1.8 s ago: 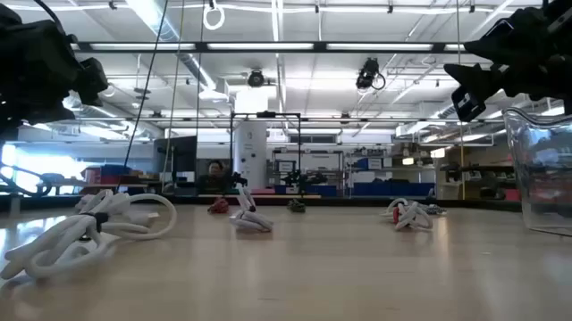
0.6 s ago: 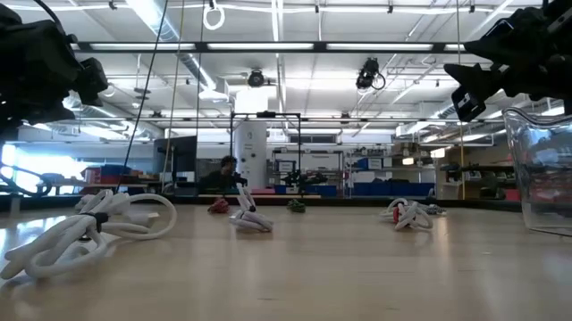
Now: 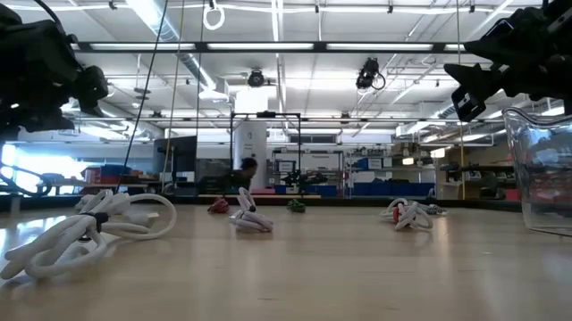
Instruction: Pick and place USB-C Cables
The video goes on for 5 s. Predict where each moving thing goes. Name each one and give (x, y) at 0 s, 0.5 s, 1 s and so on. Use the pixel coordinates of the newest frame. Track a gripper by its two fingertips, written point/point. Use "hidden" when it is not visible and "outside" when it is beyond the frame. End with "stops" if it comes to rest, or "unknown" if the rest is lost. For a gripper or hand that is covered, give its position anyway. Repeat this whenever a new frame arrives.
robot's left gripper: (77, 125)/(103, 114) (80, 134)/(107, 123) (127, 104)/(149, 97) (138, 85)/(158, 77) (137, 85)/(158, 77) (140, 98)/(160, 86) (148, 97)/(166, 87) (162, 103)/(174, 93) (192, 110)/(204, 105) (211, 139)/(215, 146) (211, 185)/(222, 188)
robot's right gripper: (461, 50)/(443, 70) (461, 50)/(443, 70) (464, 23)/(445, 41) (470, 7)/(449, 25) (476, 4)/(453, 22) (476, 3)/(453, 20) outside/(456, 13) outside/(451, 17) outside/(448, 11) outside outside

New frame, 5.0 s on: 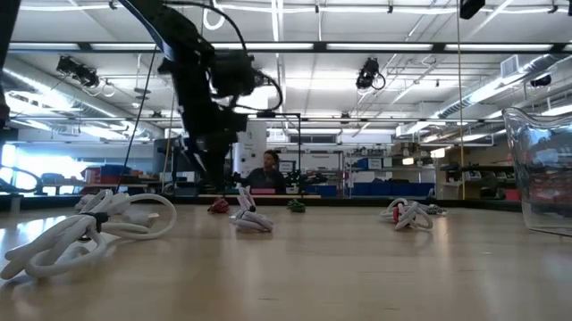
red coiled cable: (219, 206) (219, 206) (219, 206) (221, 206) (249, 180) (278, 114) (257, 44) (244, 2) (243, 2) (269, 11) (352, 34)
robot's left gripper: (211, 185)/(222, 188) (203, 184)/(225, 184) (212, 192)/(237, 189) (214, 217)/(235, 216) (253, 192)/(255, 192) (313, 77)/(314, 76) outside outside outside outside outside
robot's right gripper: outside outside outside outside outside (406, 11)/(404, 15) (356, 6)/(352, 23) outside outside outside (356, 14)/(356, 15)

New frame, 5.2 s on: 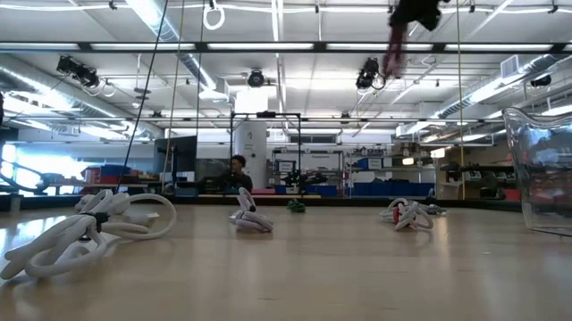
red coiled cable: (396, 45) (544, 20) hidden hidden hidden hidden hidden hidden hidden hidden hidden
clear plastic container: (545, 171) (545, 171) (545, 171) (545, 171) (545, 171) (548, 170) (556, 168) (565, 160) stops
robot's left gripper: outside outside outside outside outside outside outside outside (263, 1)/outside (200, 70)/(204, 66) (272, 116)/(286, 106)
robot's right gripper: (398, 22)/(398, 24) outside outside outside outside outside outside outside outside outside outside

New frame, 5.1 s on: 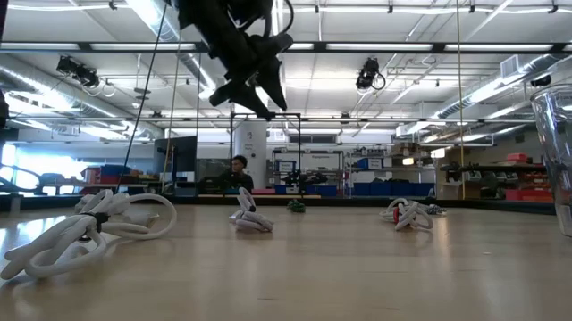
robot's left gripper: (271, 118)/(285, 109) (289, 144)/(303, 135) (286, 191)/(300, 186) (291, 203)/(306, 198) (295, 211)/(306, 207) (289, 179)/(289, 179) outside outside outside outside outside

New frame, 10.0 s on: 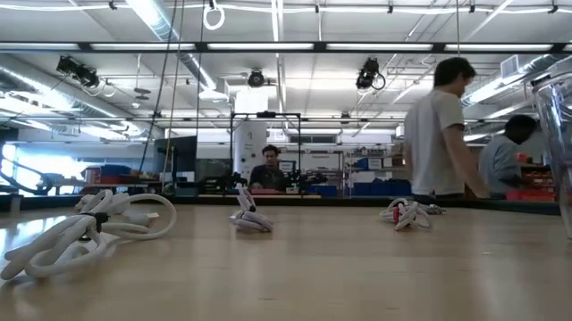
small white coiled cable: (104, 203) (104, 203) (104, 203) (104, 203) (104, 203) (104, 203) (116, 187) (146, 148) (170, 116) hidden hidden
robot's left gripper: outside outside (163, 34)/(162, 26) (137, 99)/(130, 100) (108, 186)/(99, 192) (118, 196)/(109, 200) (121, 206)/(111, 209) (124, 206)/(122, 207) (202, 62)/(200, 60) outside outside

